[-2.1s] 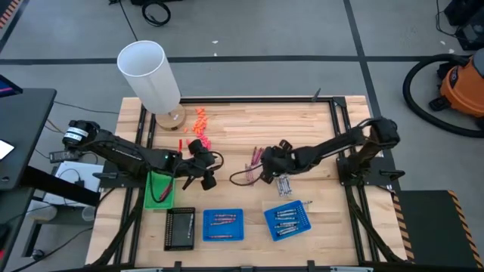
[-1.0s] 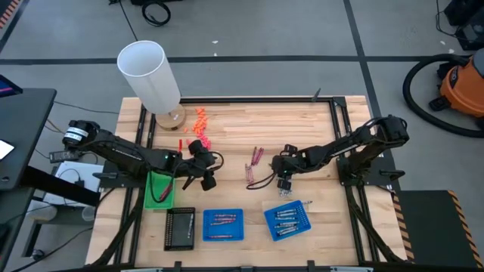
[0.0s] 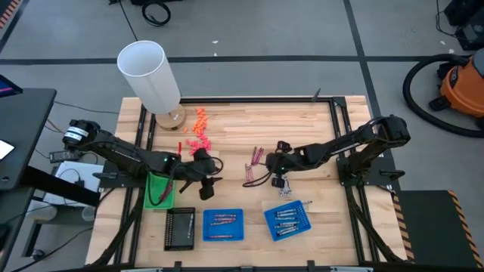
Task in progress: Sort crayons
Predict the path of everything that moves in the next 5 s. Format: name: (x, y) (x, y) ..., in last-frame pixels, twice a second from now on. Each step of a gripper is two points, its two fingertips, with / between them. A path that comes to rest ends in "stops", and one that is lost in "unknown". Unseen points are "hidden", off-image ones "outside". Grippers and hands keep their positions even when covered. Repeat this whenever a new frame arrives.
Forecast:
dark pink crayon: (265, 165) (253, 165) (246, 168) (244, 170) (242, 173) (241, 175) (240, 175) (240, 175) (240, 175) (225, 181) (197, 190)
robot's left gripper: (221, 171)/(222, 178) (224, 170)/(225, 178) (228, 169)/(229, 177) (231, 174)/(230, 183) (234, 173)/(234, 182) (235, 172)/(234, 181) (238, 171)/(238, 181) (240, 174)/(240, 180) (240, 173)/(240, 174) (224, 180)/(224, 182) (195, 185)/(195, 186)
robot's right gripper: (268, 166)/(268, 165) (257, 166)/(257, 165) (249, 167)/(249, 166) (244, 168)/(244, 167) (243, 175)/(243, 174) (243, 177)/(243, 176) (242, 176)/(242, 175) (242, 176)/(242, 175) (242, 177)/(242, 175) (246, 175)/(247, 168) (248, 168)/(249, 162)

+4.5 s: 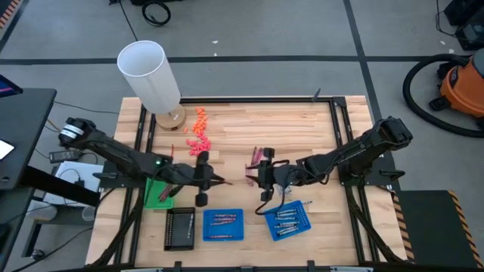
dark pink crayon: (225, 181) (197, 190) (174, 192) (163, 186) (165, 187) hidden (163, 189) stops
robot's left gripper: (224, 180)/(224, 182) (195, 185)/(195, 186) (173, 192)/(173, 193) (161, 186)/(162, 187) (156, 188)/(157, 189) (156, 189)/(159, 192) (168, 177)/(172, 182) (199, 171)/(202, 177) (235, 161)/(237, 167) (241, 152)/(244, 157) (243, 151)/(246, 156)
robot's right gripper: (246, 175)/(247, 168) (248, 168)/(249, 162) (246, 160)/(246, 155) (244, 156)/(244, 150) (244, 156)/(244, 150) (243, 156)/(243, 150) (243, 159)/(243, 153) (251, 160)/(252, 155) (267, 161)/(269, 156) (284, 171)/(286, 167) (305, 193)/(306, 187)

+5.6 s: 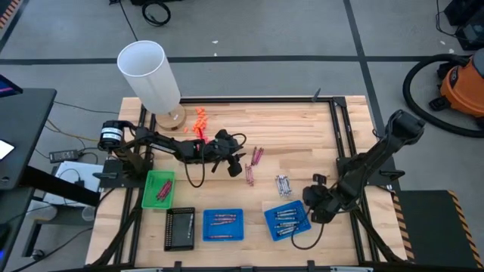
pale blue crayon: (305, 203) (305, 203) (305, 202) (302, 196) (293, 204) (286, 213) stops
orange crayon: (247, 173) (247, 173) (247, 173) (247, 173) (247, 173) (247, 173) (247, 173) (247, 173) (246, 174) (242, 179) (236, 182)
robot's left gripper: (243, 147)/(246, 153) (243, 147)/(246, 153) (245, 149)/(247, 155) (244, 150)/(246, 156) (242, 149)/(243, 156) (244, 155)/(246, 161) (251, 152)/(253, 158) (255, 146)/(257, 151) (254, 149)/(256, 154) (250, 151)/(252, 156) (248, 155)/(248, 155)
robot's right gripper: (306, 203)/(306, 198) (306, 206)/(306, 201) (311, 205)/(311, 204) (312, 196)/(312, 195) (294, 210)/(294, 209) (294, 213)/(294, 209) (293, 181)/(294, 176) stops

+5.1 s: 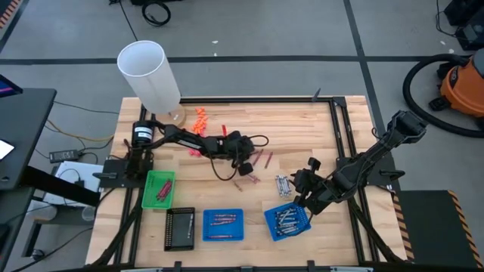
dark pink crayon: (252, 155) (236, 160) hidden hidden hidden hidden (166, 191) stops
robot's left gripper: (248, 155)/(248, 155) (235, 158)/(235, 158) (197, 172)/(198, 173) (170, 184)/(170, 185) (158, 184)/(160, 185) (166, 177)/(171, 182) (210, 173)/(212, 180) (235, 178)/(235, 184) (238, 180)/(237, 186) (236, 183)/(236, 187) (232, 188)/(232, 189)
robot's right gripper: (289, 180)/(291, 176) (289, 181)/(291, 176) (288, 177)/(290, 173) (287, 178)/(289, 174) (286, 177)/(288, 173) (285, 176)/(287, 171) (283, 177)/(284, 172) (282, 176)/(284, 172) (278, 179)/(280, 174) stops

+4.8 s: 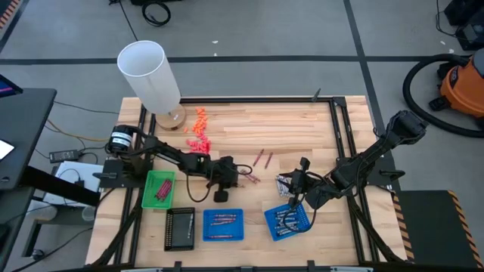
orange crayon: (235, 184) (234, 194) (230, 207) (225, 219) (221, 227) stops
robot's left gripper: (235, 187)/(235, 187) (234, 193)/(234, 194) (224, 217)/(224, 218) (225, 215)/(224, 220) (237, 200)/(235, 208) (244, 186)/(243, 194) (254, 171)/(254, 179) (261, 152)/(263, 159) (254, 155)/(255, 158) (247, 158)/(247, 158) (226, 163)/(226, 163)

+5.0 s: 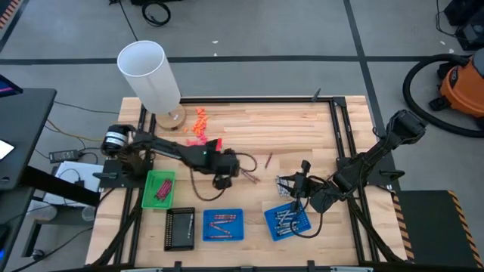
robot's left gripper: (226, 163)/(226, 163) (195, 172)/(195, 172) (173, 176)/(173, 176) (164, 180)/(165, 181) (159, 183)/(161, 185) (176, 172)/(179, 176) (210, 174)/(212, 179) (235, 172)/(236, 178) (260, 163)/(261, 168) (268, 157)/(270, 162) (263, 165)/(264, 165)

